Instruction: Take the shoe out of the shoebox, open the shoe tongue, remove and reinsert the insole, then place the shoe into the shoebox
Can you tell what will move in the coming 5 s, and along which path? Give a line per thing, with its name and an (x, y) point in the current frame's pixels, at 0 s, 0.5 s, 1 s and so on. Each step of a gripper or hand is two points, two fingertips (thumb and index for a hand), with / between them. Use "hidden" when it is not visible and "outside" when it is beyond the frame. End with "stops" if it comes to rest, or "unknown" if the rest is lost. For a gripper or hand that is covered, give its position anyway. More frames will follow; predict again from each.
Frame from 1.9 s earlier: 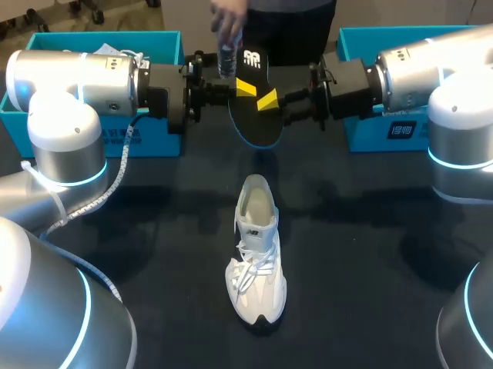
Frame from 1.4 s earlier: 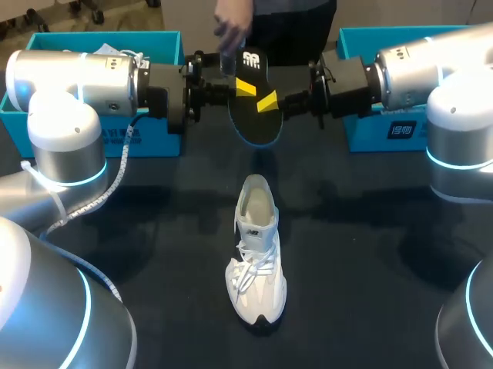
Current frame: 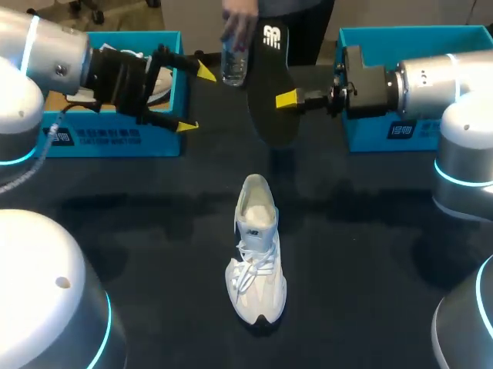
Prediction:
black insole: (272, 88) (274, 87) (272, 97) (271, 107) (270, 120) (268, 124) (263, 133) (259, 141) (257, 144) stops
hand on the left: (252, 40)/(240, 49) (244, 37)/(233, 46) (241, 32)/(230, 42) (248, 41)/(234, 51) (248, 41)/(235, 52) (245, 40)/(232, 51) stops
robot's left gripper: (213, 82)/(198, 123) (210, 85)/(188, 127) (203, 113)/(184, 152) (200, 126)/(189, 161) (199, 133)/(191, 170) (206, 150)/(199, 185) (206, 156)/(199, 190) (209, 170)/(203, 204) (211, 177)/(206, 210) (221, 189)/(216, 221) (228, 194)/(223, 226)
robot's right gripper: (276, 104)/(276, 105) (278, 105)/(278, 106) (276, 122)/(276, 122) (274, 130)/(274, 130) (273, 144)/(273, 144) (273, 150)/(273, 150) (264, 158)/(264, 158) (260, 161)/(261, 161) (258, 166)/(258, 166) stops

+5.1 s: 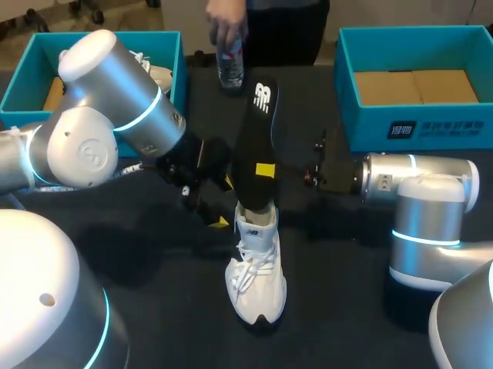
black insole: (256, 148) (256, 146) (256, 150) (257, 155) (256, 165) (253, 184) (253, 181) (253, 178) (253, 181) (254, 191) (254, 201)
robot's right gripper: (256, 170)/(256, 170) (257, 168)/(258, 168) (256, 176)/(257, 176) (256, 179)/(257, 179) (255, 189)/(256, 189) (253, 208)/(253, 207) (251, 211)/(251, 210) (249, 207)/(249, 205) (245, 195)/(246, 193) (247, 186)/(247, 185) (247, 211)/(247, 211)

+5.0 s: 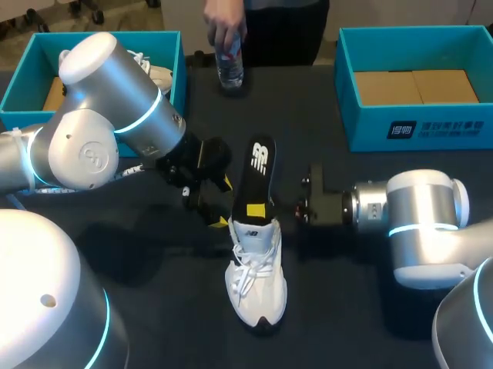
black insole: (254, 201) (254, 202) (256, 203) (255, 213) (255, 218) (256, 218) (256, 222) (256, 232) (256, 234) (256, 238) (256, 243)
hand on the left: (243, 40)/(227, 52) (244, 41)/(228, 53) (246, 43)/(230, 56) (246, 44)/(230, 57) (243, 43)/(227, 54) (241, 38)/(226, 48) (240, 36)/(226, 46) (240, 38)/(228, 49) (242, 36)/(230, 45) (240, 34)/(228, 43) (237, 32)/(226, 41)
robot's right gripper: (247, 211)/(247, 211) (243, 209)/(245, 206) (247, 192)/(247, 191) (245, 209)/(245, 209) (241, 211)/(243, 211) (243, 194)/(246, 194) (247, 193)/(249, 193) (243, 211)/(243, 211) (239, 208)/(244, 208) (245, 193)/(248, 194) (247, 209)/(247, 209)

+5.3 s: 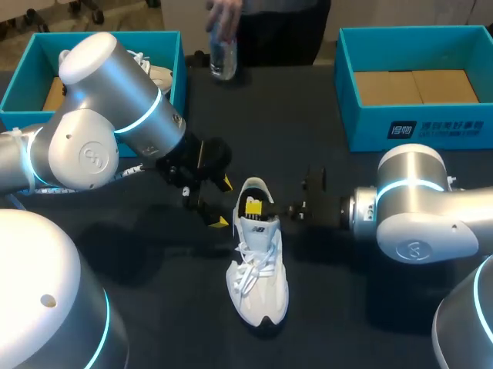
black insole: (257, 246) (257, 246) (258, 247) (263, 245) (270, 245) (270, 249) stops
white sneaker: (257, 256) (257, 256) (258, 255) (263, 253) (270, 252) stops
clear water bottle: (223, 52) (218, 54) (214, 56) stops
hand on the left: (236, 32)/(224, 40) (227, 35)/(214, 42) (222, 38)/(209, 45) (222, 39)/(208, 49) (220, 42)/(204, 53) (224, 44)/(207, 56) (224, 42)/(209, 54) stops
robot's left gripper: (227, 193)/(224, 225) (227, 193)/(224, 225) (227, 193)/(224, 225) (227, 193)/(224, 225) (228, 194)/(224, 225) (229, 195)/(225, 227) (222, 194)/(217, 226) (203, 180)/(198, 212) (184, 157)/(175, 188) (174, 148)/(164, 179) (156, 128)/(140, 159)
robot's right gripper: (246, 209)/(248, 209) (245, 195)/(249, 196) (246, 210)/(246, 210) (243, 199)/(250, 200) (242, 196)/(251, 196) (241, 197)/(249, 196) (247, 195)/(257, 193) (257, 178)/(268, 177) (282, 155)/(291, 156) (292, 133)/(304, 136) (292, 120)/(292, 120)

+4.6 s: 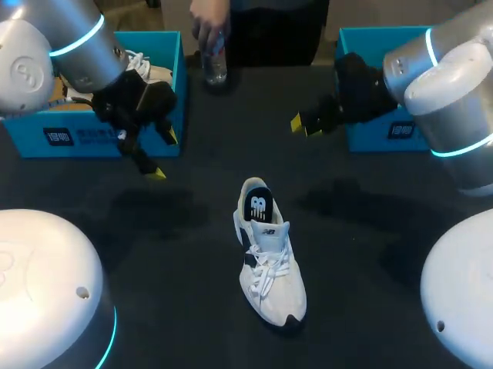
hand on the left: (226, 39)/(210, 52) (226, 38)/(210, 52) (227, 38)/(210, 51) (227, 37)/(212, 49) (228, 35)/(213, 47) (228, 35)/(213, 46) (228, 35)/(213, 45) (229, 35)/(213, 46) (230, 36)/(214, 48) (228, 35)/(212, 46) (221, 30)/(208, 38)
robot's left gripper: (172, 146)/(162, 177) (152, 125)/(135, 155) (153, 122)/(133, 152) (133, 105)/(101, 132) stops
robot's right gripper: (292, 129)/(305, 132) (290, 122)/(290, 122) (283, 125)/(283, 125) (269, 143)/(269, 143) (261, 150)/(261, 150) (255, 180)/(255, 180) (254, 186)/(254, 186) (260, 208)/(260, 208) (265, 203)/(265, 203) (258, 211)/(258, 211) (257, 228)/(257, 228)

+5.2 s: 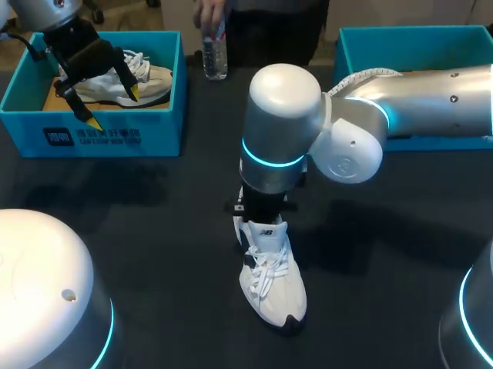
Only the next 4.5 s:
hand on the left: (218, 28)/(206, 35) (216, 31)/(205, 39) (221, 38)/(208, 47) (227, 46)/(212, 55) (232, 54)/(216, 61) (236, 61)/(222, 64) stops
robot's right gripper: (254, 235)/(254, 235) (253, 204)/(253, 204) (254, 192)/(254, 192) (253, 212)/(253, 212) (250, 233)/(250, 233) (251, 215)/(251, 215) (253, 215)/(253, 215) (253, 240)/(253, 240) (254, 214)/(254, 214) (253, 230)/(253, 230)

